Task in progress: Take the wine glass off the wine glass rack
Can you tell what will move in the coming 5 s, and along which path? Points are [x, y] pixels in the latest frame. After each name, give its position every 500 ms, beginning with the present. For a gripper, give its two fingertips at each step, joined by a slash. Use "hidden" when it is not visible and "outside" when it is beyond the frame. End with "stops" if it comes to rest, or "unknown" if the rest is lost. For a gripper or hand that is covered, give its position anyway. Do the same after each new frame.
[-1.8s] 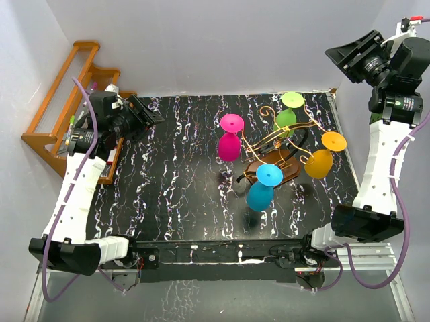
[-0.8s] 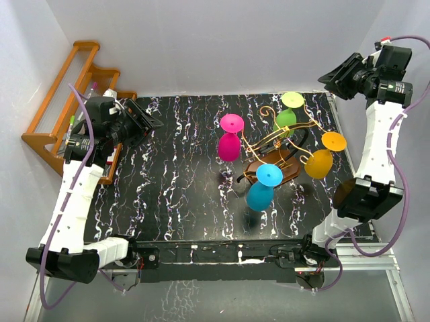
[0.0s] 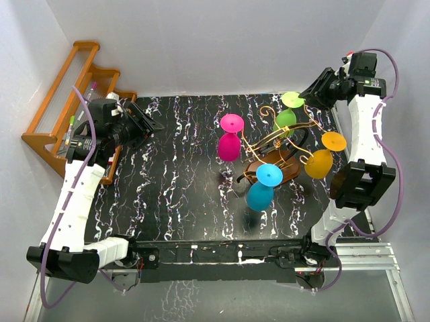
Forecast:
green wine glass: [287, 117] [287, 117] [287, 117] [287, 117] [286, 116] [286, 115] [288, 115] [289, 115] [291, 115] [294, 116] [298, 116]
robot's right gripper: [300, 96]/[307, 102] [302, 100]/[308, 106] [301, 101]/[308, 107] [301, 97]/[308, 103] [300, 97]/[306, 102] [294, 99]/[300, 104] [295, 105]/[302, 111] [296, 100]/[302, 106] [295, 97]/[301, 103] [295, 96]/[298, 99] [296, 97]/[297, 98]

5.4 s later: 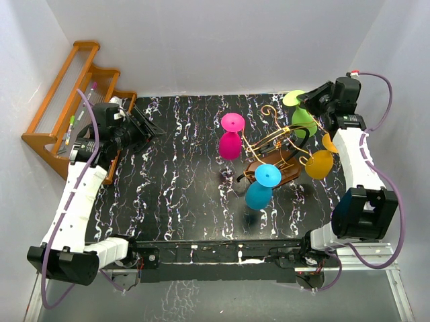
green wine glass: [301, 116] [300, 118] [300, 116] [299, 113] [299, 111] [299, 114] [300, 118] [279, 116] [240, 112] [200, 115] [184, 172]
robot's left gripper: [153, 142]/[163, 131] [152, 142]/[163, 131] [152, 143]/[162, 132] [151, 144]/[162, 133] [151, 144]/[162, 134] [152, 144]/[162, 134] [152, 144]/[162, 134] [152, 144]/[163, 133] [155, 140]/[169, 123] [138, 145]/[151, 128] [136, 155]/[153, 140]
robot's right gripper: [299, 96]/[300, 98] [301, 99]/[302, 100] [304, 97]/[305, 99] [303, 94]/[304, 96] [303, 93]/[304, 94] [307, 93]/[308, 94] [304, 100]/[305, 101] [285, 89]/[285, 90] [226, 64]/[227, 64] [189, 143]/[190, 141] [202, 214]/[201, 213]

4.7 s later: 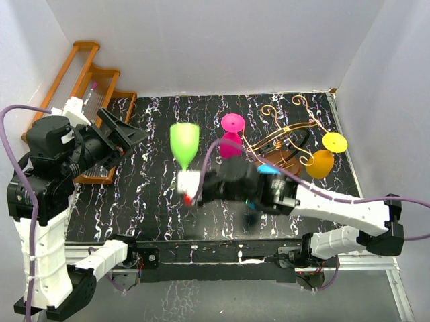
green wine glass: [184, 149] [184, 175] [184, 180] [178, 184] [170, 184] [165, 167] [144, 147] [141, 152] [137, 153] stops
robot's left gripper: [132, 147]/[147, 131] [141, 159]/[158, 145] [150, 170]/[167, 157] [151, 179]/[167, 167] [154, 181]/[156, 180] [147, 166]/[149, 165] [128, 149]/[130, 148] [126, 153]/[128, 152] [113, 140]/[132, 129] [110, 136]/[128, 122] [130, 139]/[148, 126]
robot's right gripper: [181, 183]/[182, 181] [206, 210]/[206, 209] [197, 208]/[197, 207] [191, 209]/[190, 209] [186, 207]/[185, 206] [188, 212]/[182, 203] [197, 211]/[194, 198] [192, 203]/[195, 189] [188, 185]/[199, 166] [224, 63]/[234, 62] [304, 123]/[307, 126]

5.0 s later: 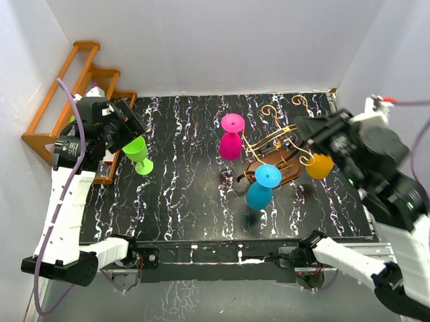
robot's left gripper: [127, 138]/[145, 126] [135, 141]/[154, 129] [138, 139]/[157, 129] [146, 137]/[166, 128] [145, 136]/[166, 129] [151, 138]/[171, 131] [158, 141]/[178, 133] [160, 154]/[179, 147] [164, 154]/[183, 148] stops
robot's right gripper: [293, 117]/[296, 120] [296, 150]/[302, 161] [323, 157]/[325, 169] [322, 160]/[324, 172] [312, 126]/[320, 138] [318, 48]/[339, 57] [354, 110]/[365, 121] [347, 131]/[357, 144] [335, 147]/[342, 160] [337, 145]/[343, 158] [339, 149]/[341, 152]

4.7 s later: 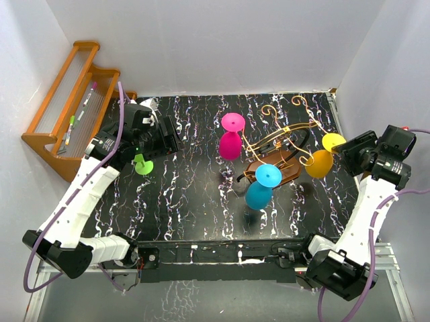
orange wine glass: [324, 156] [333, 160] [342, 162] [343, 158] [336, 149] [328, 145] [330, 161] [332, 143] [324, 101] [303, 75] [273, 70]
robot's left gripper: [166, 153]/[185, 147] [166, 153]/[185, 147] [167, 154]/[186, 148] [167, 154]/[186, 148] [168, 154]/[187, 148] [169, 152]/[188, 146] [172, 150]/[191, 144] [174, 148]/[193, 143] [172, 140]/[191, 134] [170, 139]/[189, 131] [167, 130]/[185, 119]
robot's right gripper: [335, 148]/[341, 160] [341, 148]/[342, 150] [346, 145]/[346, 146] [348, 144]/[348, 145] [345, 135]/[345, 137] [337, 130]/[337, 132] [333, 143]/[333, 145] [344, 148]/[345, 149] [328, 101]/[329, 101] [304, 84]/[305, 83] [276, 90]/[277, 88]

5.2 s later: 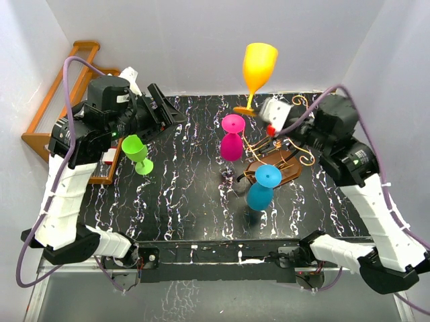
orange wine glass: [257, 74] [230, 113] [215, 140] [216, 145] [214, 151] [214, 149] [217, 145] [203, 115] [170, 101] [138, 111] [134, 127]
robot's left gripper: [169, 130]/[186, 118] [165, 129]/[182, 117] [168, 133]/[185, 119] [179, 139]/[194, 125] [187, 137]/[202, 121] [194, 141]/[208, 125] [203, 137]/[204, 135] [182, 115]/[184, 114] [158, 88]/[160, 87] [123, 110]/[125, 109] [119, 127]/[121, 126]
robot's right gripper: [252, 110]/[253, 108] [230, 151]/[230, 149] [228, 177]/[227, 175] [231, 182]/[230, 181] [229, 186]/[229, 185] [229, 183]/[229, 182] [234, 179]/[234, 178] [236, 187]/[234, 176] [224, 171]/[226, 157] [206, 147]/[217, 132] [193, 151]/[207, 138]

